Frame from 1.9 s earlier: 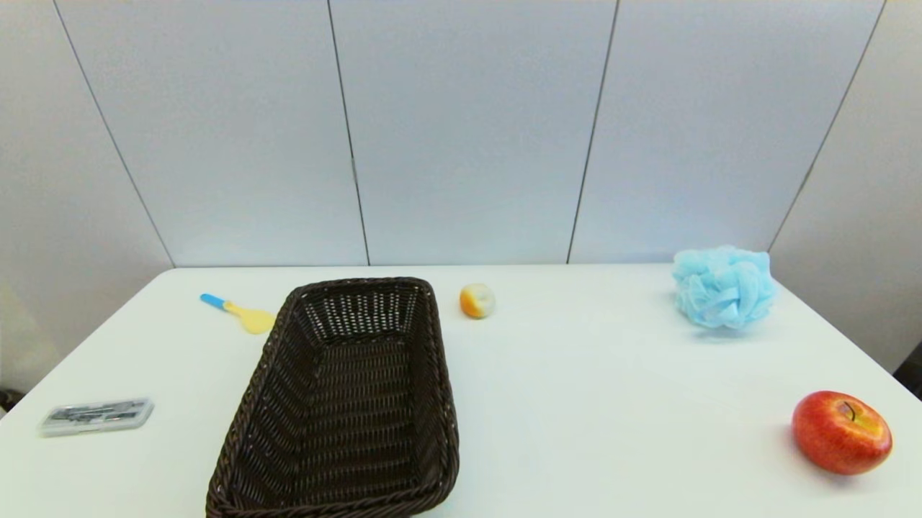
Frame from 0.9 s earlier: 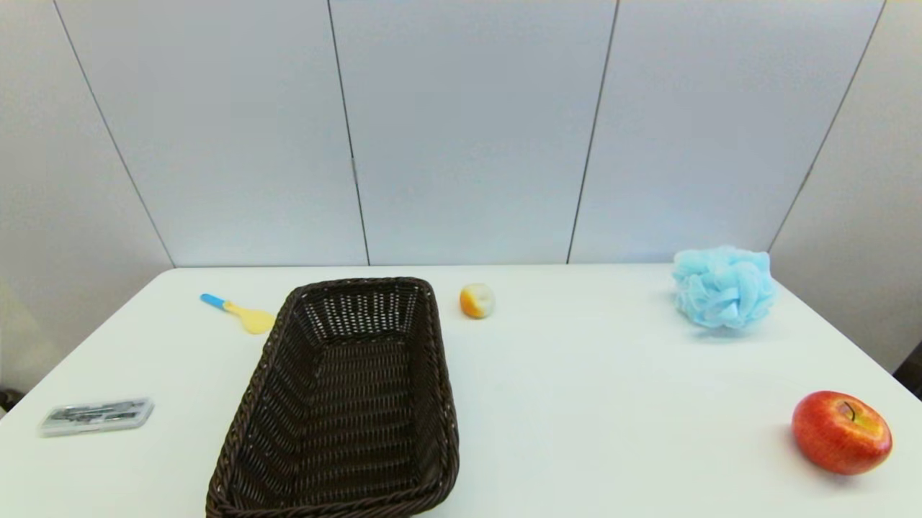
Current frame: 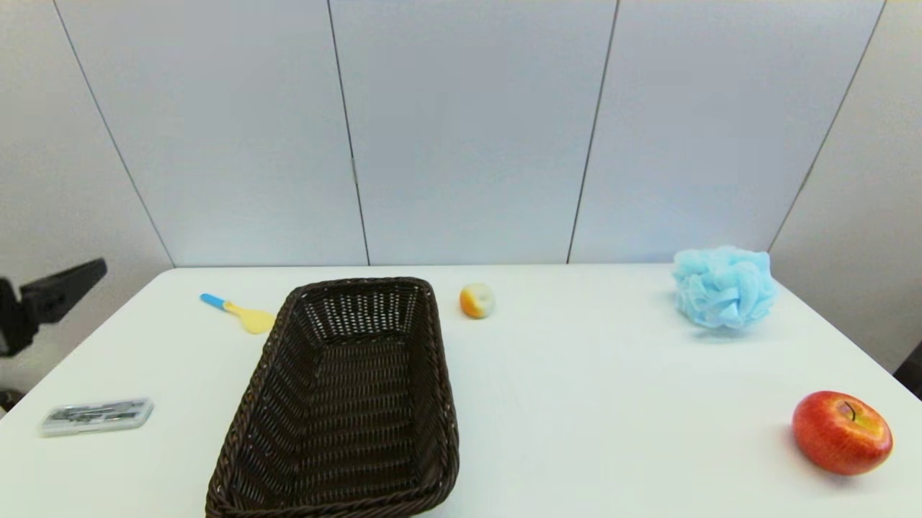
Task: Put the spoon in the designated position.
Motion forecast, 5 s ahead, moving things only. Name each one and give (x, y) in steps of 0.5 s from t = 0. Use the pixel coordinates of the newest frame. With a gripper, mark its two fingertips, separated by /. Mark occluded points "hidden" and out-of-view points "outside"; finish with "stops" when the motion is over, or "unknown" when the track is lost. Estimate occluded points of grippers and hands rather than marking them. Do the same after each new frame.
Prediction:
robot's left gripper: outside/(105, 281) (84, 171)/(170, 181) (132, 234)/(179, 266) (159, 270)/(175, 316) (178, 284)/(178, 336) (208, 279)/(212, 325) (226, 278)/(236, 319) (228, 289)/(239, 325) (219, 303)/(230, 337) (217, 289)/(233, 322) (223, 295)/(237, 327)

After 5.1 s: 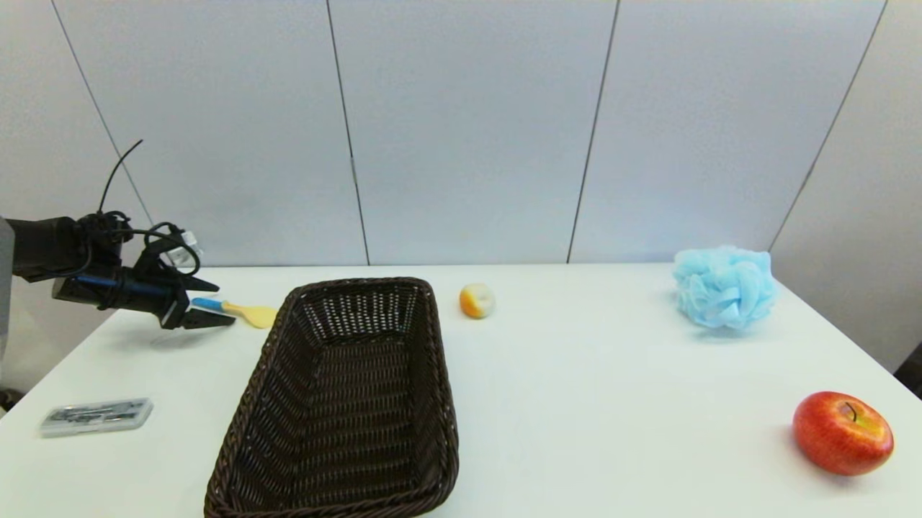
robot's left gripper: (224, 295)/(237, 328) (226, 295)/(236, 330) (223, 302)/(238, 330) (224, 303)/(239, 330) (224, 302)/(239, 329) (225, 302)/(239, 330) (226, 301)/(239, 331) (211, 289)/(225, 317) (190, 260)/(215, 282) (193, 250)/(241, 257) (174, 275)/(240, 261)

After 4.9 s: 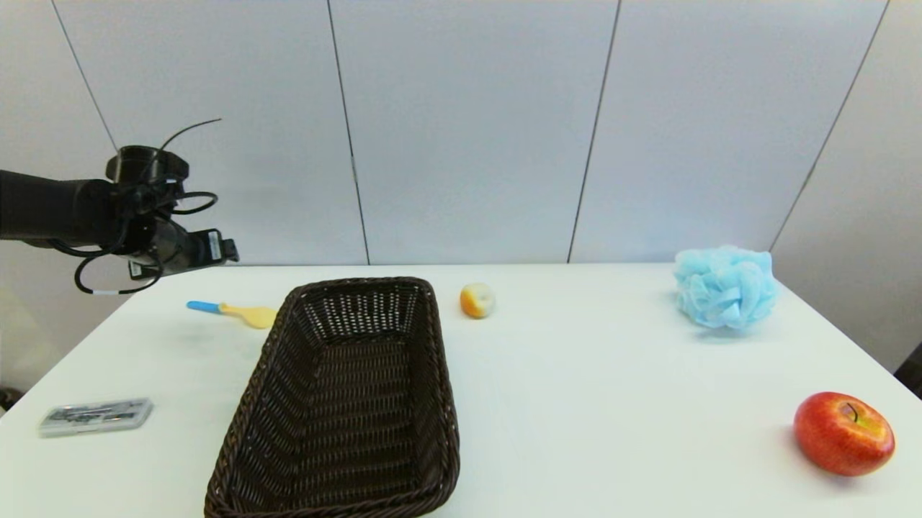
robot's left gripper: (176, 270)/(241, 259) (172, 294)/(241, 275) (175, 306)/(241, 285) (187, 323)/(244, 289) (196, 326)/(245, 286) (207, 334)/(252, 294) (201, 345)/(254, 311) (202, 338)/(255, 307) (204, 340)/(256, 309) (206, 343)/(259, 312) (219, 334)/(248, 317)

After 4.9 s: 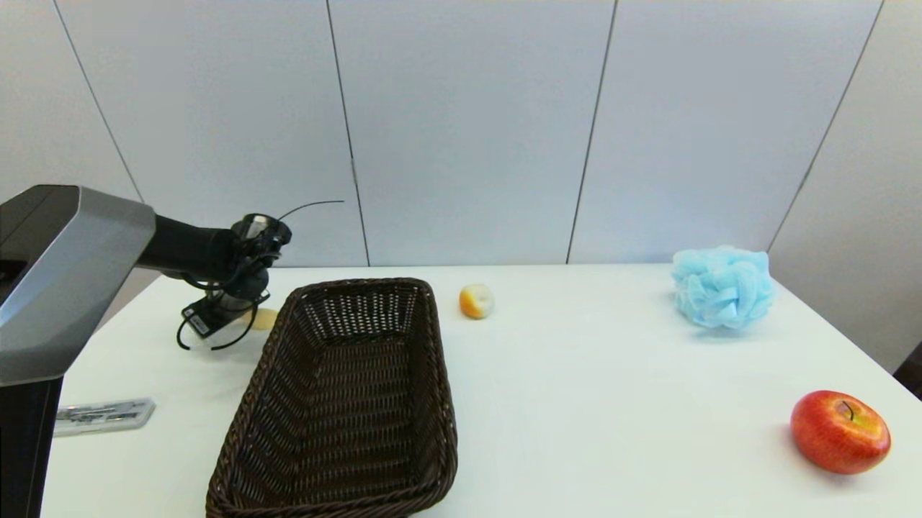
yellow spoon with blue handle: (238, 314) (239, 314) (239, 315) (240, 313) (238, 300) (215, 256) (266, 213) (358, 217) (440, 252) (511, 300) (527, 344)
robot's left gripper: (216, 336)/(251, 316) (222, 331)/(245, 318) (226, 323)/(240, 315) (232, 315)/(237, 312) (227, 296)/(234, 294) (206, 246)/(213, 244) (264, 195)/(271, 193) (366, 199)/(374, 196) (450, 236)/(457, 232) (511, 292)/(519, 288) (526, 331)/(533, 327)

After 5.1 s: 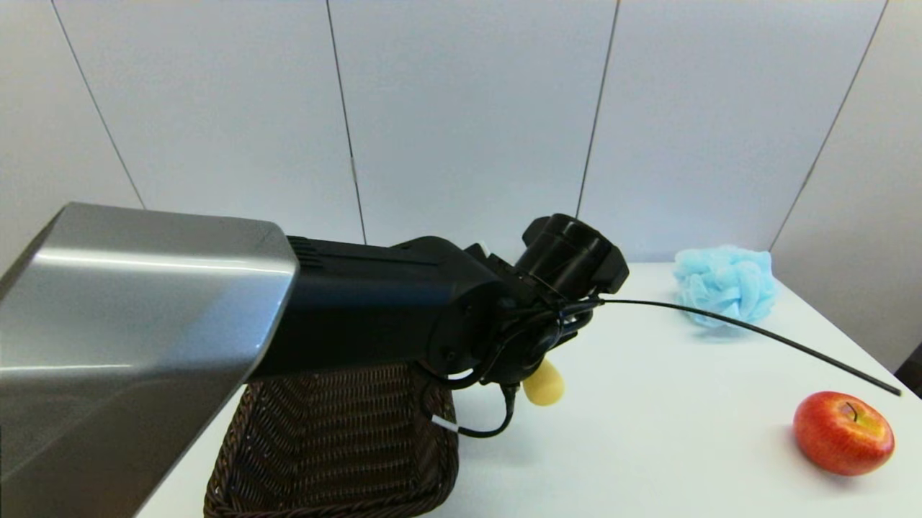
yellow spoon with blue handle: (530, 354) (536, 376) (538, 385) (542, 399) (549, 403) stops
robot's left gripper: (527, 340)/(535, 337) (533, 361)/(541, 358) (533, 364)/(540, 361) (517, 372)/(548, 360) (514, 359)/(572, 340) (489, 285)/(560, 270) (342, 222)/(407, 226) (210, 222)/(279, 241) (18, 355)/(111, 397) (3, 513)/outside outside

